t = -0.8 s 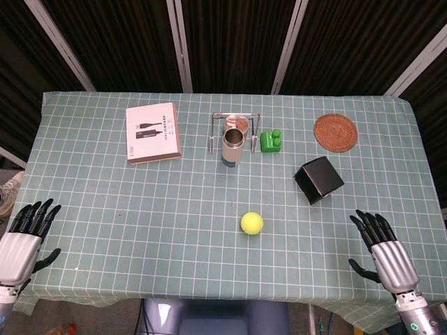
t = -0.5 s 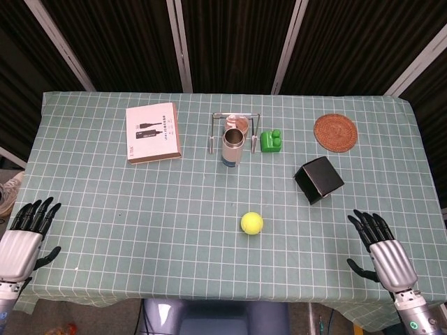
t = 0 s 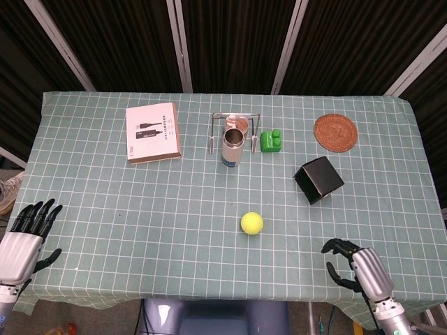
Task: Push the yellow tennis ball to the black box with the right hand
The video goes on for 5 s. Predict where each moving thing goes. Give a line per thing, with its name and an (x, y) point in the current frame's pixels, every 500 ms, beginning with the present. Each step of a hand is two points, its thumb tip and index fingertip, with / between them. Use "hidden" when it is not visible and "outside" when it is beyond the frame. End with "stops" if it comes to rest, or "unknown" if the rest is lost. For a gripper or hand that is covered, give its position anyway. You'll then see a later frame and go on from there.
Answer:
yellow tennis ball: (251, 223) (251, 223) (251, 223) (251, 223) (251, 223) (256, 217) (268, 204) (283, 191) (297, 182) (306, 182) (314, 181)
left robot hand: (61, 250)/(61, 206) (61, 251)/(64, 207) (57, 247)/(57, 202) (54, 244)/(52, 199) (54, 240)/(52, 195) (56, 238)/(55, 193) stops
right robot hand: (328, 263)/(322, 252) (272, 293)/(264, 283) (243, 299)/(233, 268) (230, 286)/(222, 255) (230, 268)/(223, 237) (236, 250)/(232, 217) (244, 235)/(242, 202) (253, 222)/(252, 191) (264, 208)/(265, 178) (277, 197)/(279, 167) (284, 198)/(284, 169)

